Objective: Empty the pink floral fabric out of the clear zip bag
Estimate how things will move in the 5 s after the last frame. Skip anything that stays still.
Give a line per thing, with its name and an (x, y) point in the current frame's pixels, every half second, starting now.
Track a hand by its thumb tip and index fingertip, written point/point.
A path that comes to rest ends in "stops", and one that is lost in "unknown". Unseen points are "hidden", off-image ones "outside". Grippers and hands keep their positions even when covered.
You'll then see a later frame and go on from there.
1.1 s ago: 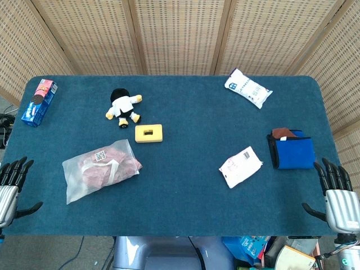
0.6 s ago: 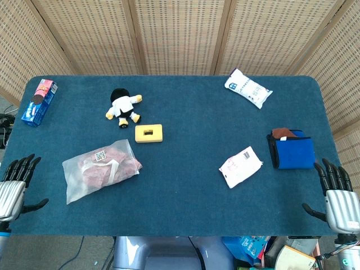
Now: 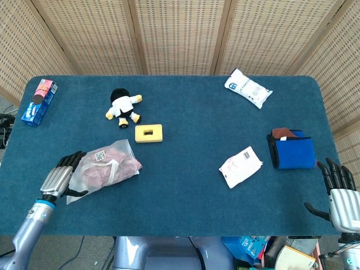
clear zip bag: (101, 169) (104, 166) (109, 160) (125, 158) (153, 157) (176, 160) (192, 160) (199, 159) (201, 159) (200, 161) (196, 162)
pink floral fabric: (108, 168) (110, 165) (114, 159) (130, 157) (159, 158) (182, 162) (199, 162) (206, 161) (208, 162) (207, 163) (204, 165)
left robot hand: (87, 192)/(86, 153) (96, 182)/(92, 151) (101, 174)/(98, 150) (109, 172)/(114, 145) (129, 172)/(140, 143) (151, 174)/(163, 145) (167, 174)/(179, 145) (175, 173)/(186, 144) (178, 175)/(190, 145) (179, 176)/(191, 146) (175, 177)/(187, 149)
right robot hand: (305, 203)/(318, 163) (305, 203)/(318, 162) (302, 203)/(314, 162) (295, 200)/(306, 157) (290, 189)/(298, 146) (282, 174)/(285, 136) (261, 169)/(261, 136) (242, 172)/(239, 142) (232, 174)/(229, 145) (230, 173)/(226, 151) (228, 173)/(224, 163)

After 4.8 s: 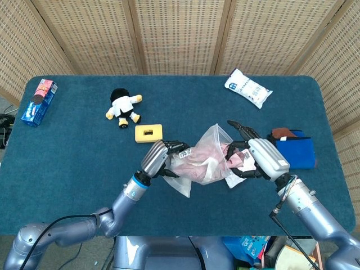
clear zip bag: (199, 161) (192, 165) (180, 173) (189, 179) (191, 180) (192, 181) (191, 182) (179, 179) (153, 172) (106, 152) (90, 151)
pink floral fabric: (206, 163) (200, 168) (189, 176) (201, 180) (203, 181) (204, 182) (202, 182) (208, 178) (212, 181) (220, 187) (224, 188)
left robot hand: (179, 177)/(190, 147) (170, 178)/(184, 152) (150, 179)/(163, 155) (140, 168)/(152, 146) (145, 169)/(159, 153) (154, 168)/(166, 159) (164, 169)/(170, 165) (150, 165)/(155, 160) (124, 152)/(128, 147) (75, 134)/(77, 129) (57, 140)/(62, 127)
right robot hand: (231, 169)/(227, 158) (224, 180)/(220, 170) (216, 192)/(213, 184) (223, 195)/(220, 188) (226, 197)/(224, 189) (226, 197)/(225, 190) (225, 197)/(223, 190) (232, 192)/(230, 185) (243, 184)/(242, 177) (259, 177)/(256, 170) (267, 177)/(262, 168)

